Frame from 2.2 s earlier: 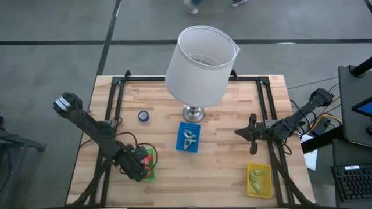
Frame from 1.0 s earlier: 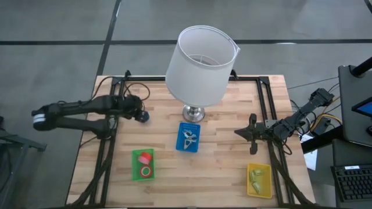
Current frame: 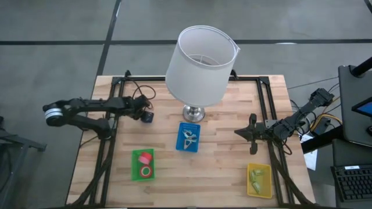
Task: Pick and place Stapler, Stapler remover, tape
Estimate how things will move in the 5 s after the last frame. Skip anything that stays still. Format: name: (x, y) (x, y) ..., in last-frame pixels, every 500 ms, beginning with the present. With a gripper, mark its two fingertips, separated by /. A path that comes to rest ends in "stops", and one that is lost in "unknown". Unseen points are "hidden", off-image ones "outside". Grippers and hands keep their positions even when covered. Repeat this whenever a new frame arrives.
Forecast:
blue tape roll: (148, 117) (150, 118) (145, 133) (143, 149) (145, 164) stops
robot's left gripper: (144, 114)/(148, 115) (148, 114)/(149, 114) (144, 123)/(144, 124) (141, 145)/(142, 146) (143, 162)/(143, 163) (144, 165)/(144, 166) (145, 161)/(147, 165) (149, 144)/(151, 148) (157, 139)/(157, 139) (146, 132)/(145, 133) (141, 131)/(141, 131)

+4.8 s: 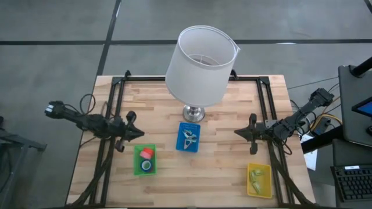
robot's right gripper: (234, 132)/(234, 132) (234, 132)/(234, 132) (234, 132)/(234, 132) (234, 132)/(234, 132) (244, 156)/(244, 156) (292, 177)/(291, 178) (240, 148)/(240, 148) (236, 129)/(236, 129) (236, 139)/(236, 139) (237, 134)/(237, 134) (236, 135)/(236, 135)

